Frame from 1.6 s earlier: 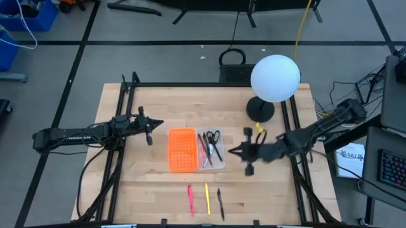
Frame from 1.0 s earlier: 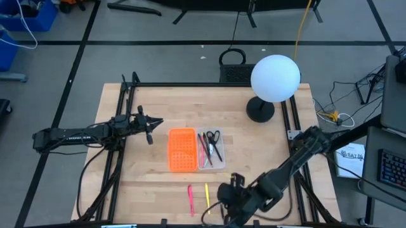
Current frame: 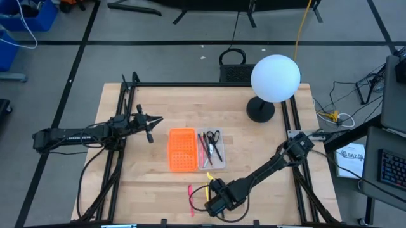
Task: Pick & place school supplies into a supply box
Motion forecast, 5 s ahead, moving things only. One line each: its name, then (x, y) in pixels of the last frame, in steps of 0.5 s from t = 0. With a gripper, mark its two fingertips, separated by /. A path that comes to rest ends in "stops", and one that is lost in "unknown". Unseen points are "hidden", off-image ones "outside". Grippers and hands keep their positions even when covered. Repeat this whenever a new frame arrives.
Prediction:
black pen: (221, 204) (224, 202) (228, 199) (221, 183) (208, 155) (206, 150) stops
robot's right gripper: (217, 206)/(224, 201) (229, 200)/(234, 196) (233, 196)/(234, 196) (226, 189)/(227, 188) (205, 151)/(206, 151) (201, 146)/(202, 146) (203, 146)/(205, 145) (203, 137)/(207, 134) (222, 137)/(222, 137) (235, 145)/(235, 145) (250, 135)/(250, 135)

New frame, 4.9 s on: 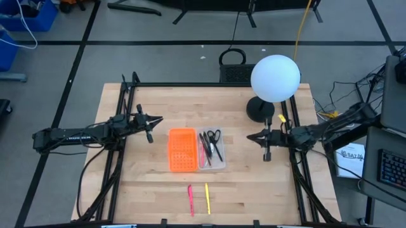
robot's left gripper: (163, 117)/(164, 119) (162, 116)/(163, 118) (163, 115)/(163, 115) (162, 114)/(162, 114) (173, 158)/(173, 158) (191, 199)/(191, 199) (192, 209)/(192, 209) (190, 209)/(195, 210) (184, 203)/(194, 205) (184, 201)/(190, 203) (188, 202)/(189, 202)
robot's right gripper: (247, 136)/(247, 136) (250, 143)/(250, 143) (252, 144)/(252, 144) (252, 145)/(252, 144) (252, 144)/(252, 144) (253, 144)/(253, 144) (254, 143)/(254, 143) (255, 141)/(255, 141) (255, 142)/(255, 142) (253, 143)/(253, 143) (252, 144)/(252, 144)

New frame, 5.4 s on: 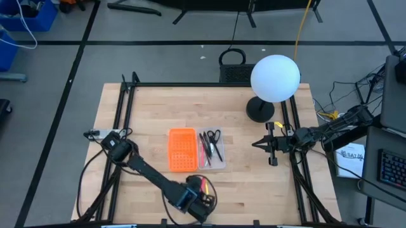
pink pen: (202, 194) (213, 156) (215, 154) (217, 152) stops
robot's left gripper: (198, 196)/(199, 197) (211, 160)/(212, 160) (209, 147)/(210, 147) (209, 151)/(210, 151) (210, 154)/(214, 154) (214, 142)/(219, 145) (168, 102)/(168, 103) (184, 125)/(184, 126) (168, 125)/(168, 125) (163, 127)/(163, 127) (163, 123)/(163, 123)
robot's right gripper: (252, 145)/(252, 145) (252, 144)/(252, 144) (251, 145)/(251, 145) (251, 146)/(251, 146) (251, 146)/(251, 146) (251, 146)/(251, 146) (252, 144)/(252, 144) (255, 142)/(255, 142) (255, 141)/(255, 141) (253, 142)/(253, 142) (253, 128)/(253, 128)

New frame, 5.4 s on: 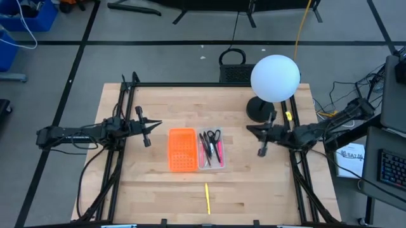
yellow pen: (207, 198) (207, 198) hidden (207, 198) (207, 198) (212, 196) (217, 193) (217, 192) (212, 188) (207, 168) (208, 158)
robot's right gripper: (246, 126)/(246, 126) (203, 170)/(203, 170) (187, 191)/(187, 190) (200, 202)/(207, 196) (202, 203)/(211, 198) (206, 201)/(214, 197) (227, 193)/(232, 190) (228, 193)/(230, 191) (220, 192)/(220, 192) (205, 164)/(205, 163) (208, 149)/(209, 149)

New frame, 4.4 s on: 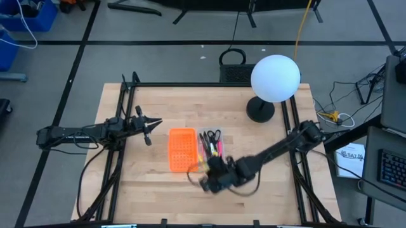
yellow pen: (206, 170) (208, 160) (210, 151) (210, 145) stops
robot's left gripper: (162, 119)/(163, 121) (162, 119)/(163, 121) (162, 119)/(163, 121) (162, 119)/(163, 121) (160, 116)/(161, 118) (164, 132)/(164, 133) (161, 132)/(161, 133) (160, 132)/(160, 132) (160, 134)/(160, 134) stops
robot's right gripper: (206, 172)/(206, 172) (207, 149)/(208, 148) (208, 150)/(213, 149) (209, 146)/(212, 143) (217, 158)/(217, 158) (227, 155)/(227, 155) (248, 139)/(248, 138) (258, 136)/(258, 136) (260, 132)/(260, 132) (259, 139)/(259, 139) (257, 122)/(257, 122)

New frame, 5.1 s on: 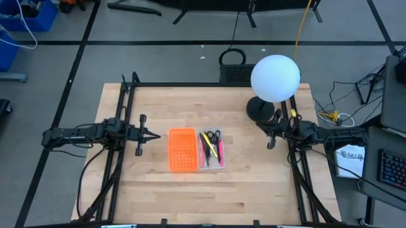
robot's right gripper: (256, 123)/(256, 123) (256, 130)/(256, 130) (257, 133)/(257, 133) (258, 139)/(258, 139) stops

